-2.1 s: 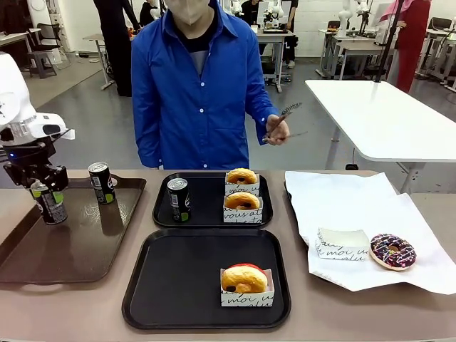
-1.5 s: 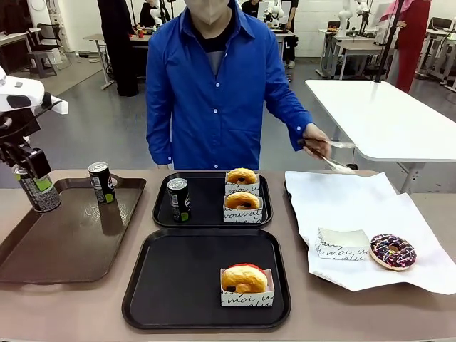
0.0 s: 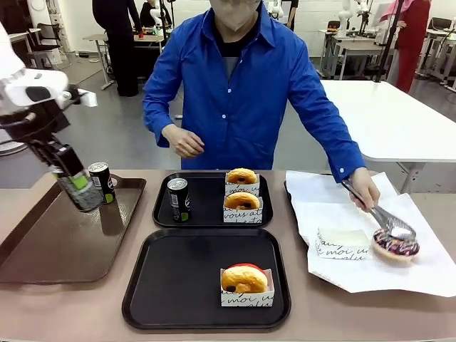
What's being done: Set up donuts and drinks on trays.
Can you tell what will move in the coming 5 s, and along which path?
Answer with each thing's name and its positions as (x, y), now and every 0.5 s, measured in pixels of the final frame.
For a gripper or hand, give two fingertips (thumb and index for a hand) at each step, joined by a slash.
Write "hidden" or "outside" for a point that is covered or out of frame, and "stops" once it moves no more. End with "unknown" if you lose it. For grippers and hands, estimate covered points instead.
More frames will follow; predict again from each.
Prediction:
black soda can: (78, 188) (126, 210) (154, 224) (158, 225) (157, 226) (62, 245) (29, 245) (50, 245) (111, 242) (38, 237) (17, 237)
chocolate sprinkle donut: (395, 244) (372, 201) (349, 163) (328, 155) (286, 136) (215, 118) (201, 118) (209, 136) (228, 180) (246, 229) (248, 240)
white paper box with lettering: (343, 244) (343, 244) (342, 241) (317, 220) (215, 181) (200, 143) (201, 131) (209, 148) (228, 194) (246, 238) (247, 246)
metal tongs: (380, 211) (359, 178) (336, 150) (321, 145) (291, 132) (242, 115) (239, 110) (252, 111) (284, 114) (297, 114) (290, 113)
hand on the left: (204, 145)/(202, 152) (272, 177)/(279, 182) (320, 234)/(331, 247) (300, 215)/(306, 227) (200, 165)/(203, 185) (186, 132)/(189, 148) (185, 123)/(190, 136) (192, 139)/(197, 153) (210, 182)/(214, 200) (229, 224)/(229, 243) (207, 165)/(204, 177)
hand on the right: (372, 204)/(377, 202) (352, 171)/(357, 173) (331, 146)/(334, 151) (316, 140)/(322, 145) (291, 127)/(302, 134) (253, 113)/(251, 126) (247, 106)/(244, 119) (258, 106)/(255, 122) (286, 108)/(285, 128) (295, 108)/(296, 127) (286, 107)/(290, 126)
robot's left gripper: (83, 186)/(70, 179) (134, 214)/(124, 201) (162, 230)/(154, 215) (162, 229)/(154, 215) (160, 232)/(152, 218) (30, 256)/(27, 233) (29, 253)/(25, 231) (44, 250)/(39, 229) (122, 243)/(114, 227) (39, 241)/(40, 223) (1, 244)/(3, 224)

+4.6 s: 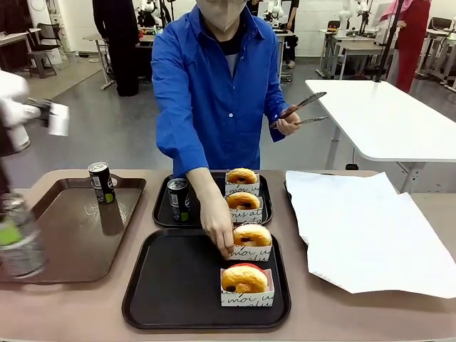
black soda can: (17, 236) (17, 237) (62, 232) (107, 231) (132, 237) (158, 243) (175, 247) stops
metal tongs: (299, 113) (288, 113) (271, 111) (263, 111) (269, 114) (275, 117) (279, 119) stops
hand on the left: (233, 232)/(232, 252) (200, 148)/(197, 159) (174, 153)/(172, 162) (160, 170)/(157, 179) outside outside outside outside (175, 171)/(172, 180) stops
hand on the right: (296, 108)/(298, 127) (284, 106)/(288, 126) (267, 105)/(272, 126) (259, 105)/(264, 127) (266, 108)/(270, 129) (274, 111)/(276, 131) (279, 113)/(280, 132) stops
robot's left gripper: (6, 242)/(9, 222) (5, 243)/(8, 224) (31, 241)/(31, 223) (131, 227)/(123, 214) (171, 234)/(160, 221) (176, 250)/(166, 235) (181, 252)/(171, 236) (185, 250)/(169, 227) (170, 236)/(143, 218) (160, 214)/(128, 202) (163, 220)/(131, 208)

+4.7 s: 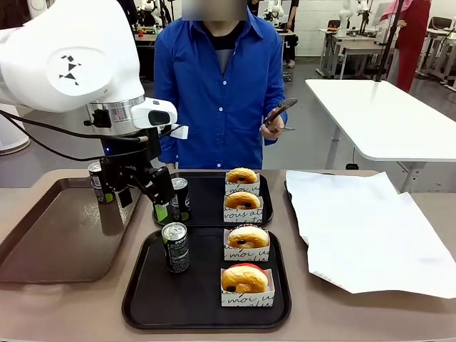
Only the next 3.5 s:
robot's left gripper: (162, 219)/(130, 207) (163, 220)/(131, 208) (112, 182)/(79, 179) (39, 183)/(15, 195) outside outside outside outside

